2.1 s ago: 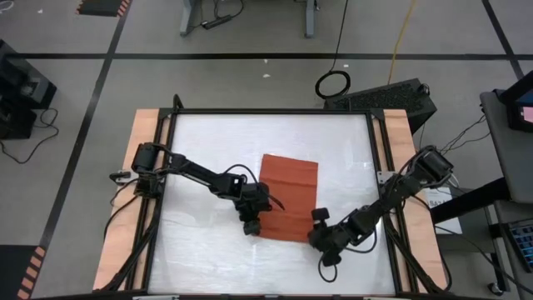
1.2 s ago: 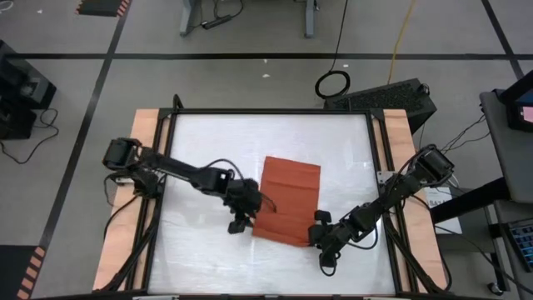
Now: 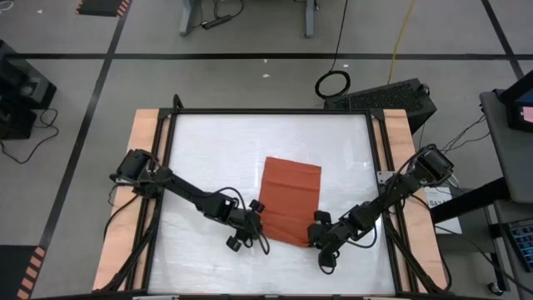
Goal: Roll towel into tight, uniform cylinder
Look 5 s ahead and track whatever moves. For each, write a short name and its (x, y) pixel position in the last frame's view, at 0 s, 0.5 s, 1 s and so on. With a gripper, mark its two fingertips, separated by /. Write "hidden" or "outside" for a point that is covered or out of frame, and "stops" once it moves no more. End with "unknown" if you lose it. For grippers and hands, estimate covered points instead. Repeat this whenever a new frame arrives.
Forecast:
rust-orange towel: (289, 201) (290, 202) (285, 206) (282, 206) (281, 205) (281, 204) (280, 203) (279, 204) (278, 206) (283, 212) (284, 209)
robot's left gripper: (261, 229)/(256, 237) (260, 229)/(259, 230) (256, 239)/(256, 240) (257, 238)/(257, 238) (255, 236)/(255, 237) (256, 234)/(256, 235) (256, 234)/(256, 234) (255, 236)/(255, 236) (253, 240)/(253, 240) stops
robot's right gripper: (311, 244)/(311, 244) (310, 245)/(310, 245) (309, 246)/(309, 246) (313, 239)/(315, 237) (311, 240)/(312, 235) (316, 248)/(313, 239) (308, 242)/(305, 232) (306, 241)/(305, 234) (307, 242)/(307, 241) (305, 249)/(305, 249) (310, 242)/(311, 241)

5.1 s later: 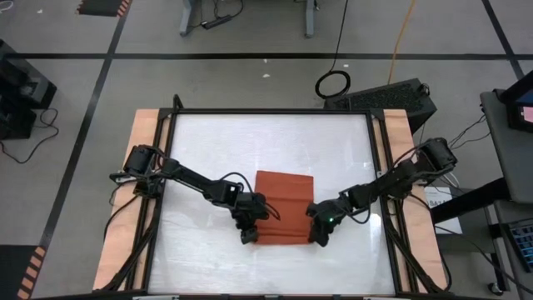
robot's left gripper: (254, 241)/(254, 242) (255, 240)/(255, 244) (254, 247)/(251, 254) (258, 245)/(255, 253) (259, 237)/(256, 245) (260, 231)/(258, 238) (262, 227)/(258, 234) (263, 225)/(257, 236) (259, 232)/(258, 234) (253, 243)/(253, 244) (253, 249)/(253, 249)

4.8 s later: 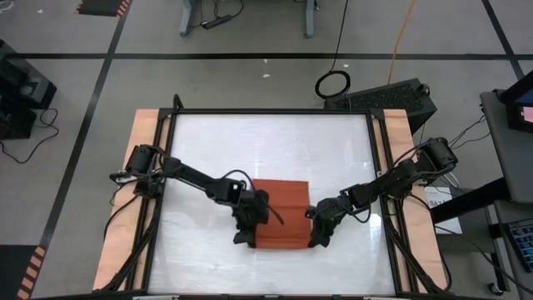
robot's left gripper: (253, 248)/(253, 249) (253, 248)/(253, 249) (252, 247)/(253, 248) (253, 246)/(254, 247) (254, 246)/(254, 246) (255, 244)/(255, 245) (255, 241)/(255, 244) (254, 223)/(251, 234) (252, 234)/(246, 246) (258, 234)/(253, 245) (261, 232)/(256, 243)
robot's right gripper: (310, 247)/(310, 247) (314, 244)/(314, 244) (316, 245)/(317, 241) (316, 263)/(312, 255) (312, 258)/(307, 244) (308, 251)/(306, 242) (307, 251)/(307, 251) (307, 255)/(307, 255) (303, 245)/(303, 245) stops

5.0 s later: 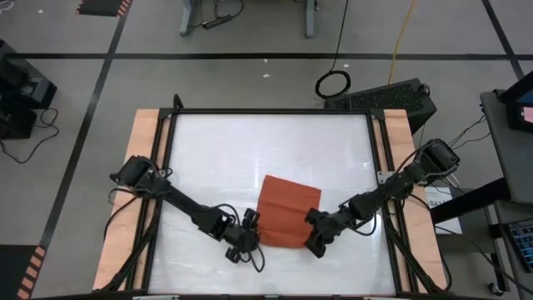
rust-orange towel: (286, 213) (291, 217) (297, 214) (292, 198) (286, 173) (286, 171) (285, 171) (283, 173) (284, 180) (289, 187) (291, 188)
robot's left gripper: (261, 232)/(256, 243) (262, 239)/(261, 240) (264, 234)/(264, 235) (263, 223)/(263, 224) (263, 193)/(263, 194) (263, 193)/(263, 194) (264, 196)/(264, 197) (264, 198)/(264, 199) (264, 205)/(263, 206) (264, 207)/(264, 207) (267, 207)/(268, 207)
robot's right gripper: (305, 244)/(306, 243) (309, 253)/(309, 242) (319, 234)/(321, 226) (311, 207)/(313, 202) (307, 175)/(310, 171) (304, 182)/(305, 170) (313, 203)/(310, 191) (310, 198)/(308, 188) (311, 206)/(311, 205) (317, 213)/(317, 212) (319, 215)/(319, 215)

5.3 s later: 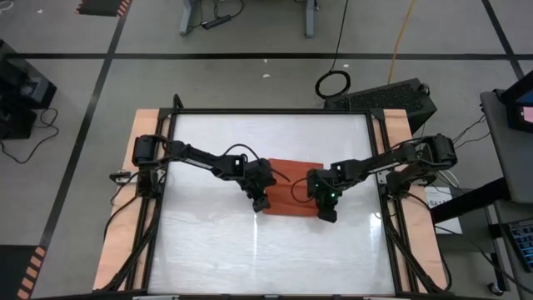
rust-orange towel: (293, 188) (294, 189) (295, 189) (296, 188) (298, 186) (299, 187) (298, 192) (296, 198) (293, 201) (290, 204) (294, 212)
robot's left gripper: (268, 204)/(269, 208) (268, 196)/(268, 206) (267, 215)/(262, 227) (269, 205)/(265, 217) (269, 203)/(266, 214) (269, 202)/(268, 206) (266, 215)/(265, 215) (269, 218)/(269, 218) (265, 224)/(265, 225) (270, 228)/(270, 228) (269, 226)/(268, 229)
robot's right gripper: (320, 216)/(320, 216) (319, 216)/(319, 216) (319, 216)/(319, 216) (319, 216)/(319, 215) (317, 215)/(317, 215) (317, 217)/(317, 216) (325, 223)/(322, 212) (321, 238)/(317, 226) (315, 229)/(313, 217) (320, 225)/(319, 220) (323, 240)/(323, 240)

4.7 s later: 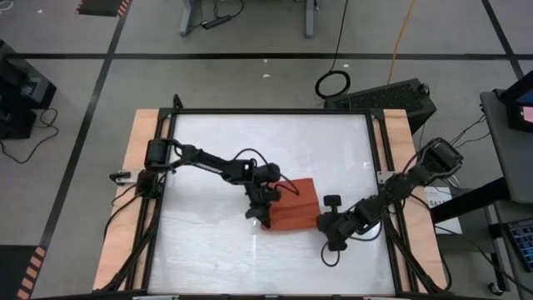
rust-orange towel: (290, 205) (295, 214) (295, 213) (298, 210) (300, 210) (301, 210) (295, 212) (291, 214) (291, 217) (294, 219) (296, 218)
robot's left gripper: (269, 228)/(269, 228) (271, 224)/(268, 229) (269, 231)/(262, 241) (274, 220)/(269, 230) (273, 217)/(269, 226) (272, 218)/(271, 219) (266, 215)/(266, 216) (265, 222)/(264, 222) (263, 227)/(263, 228) (267, 220)/(264, 224) (269, 226)/(258, 238)
robot's right gripper: (321, 225)/(321, 225) (323, 242)/(323, 242) (322, 239)/(322, 239) (322, 234)/(322, 234) (320, 234)/(320, 234) (320, 234)/(320, 227) (321, 237)/(319, 225) (313, 237)/(311, 225) (313, 237)/(313, 232) (317, 239)/(317, 239) (316, 240)/(316, 240)

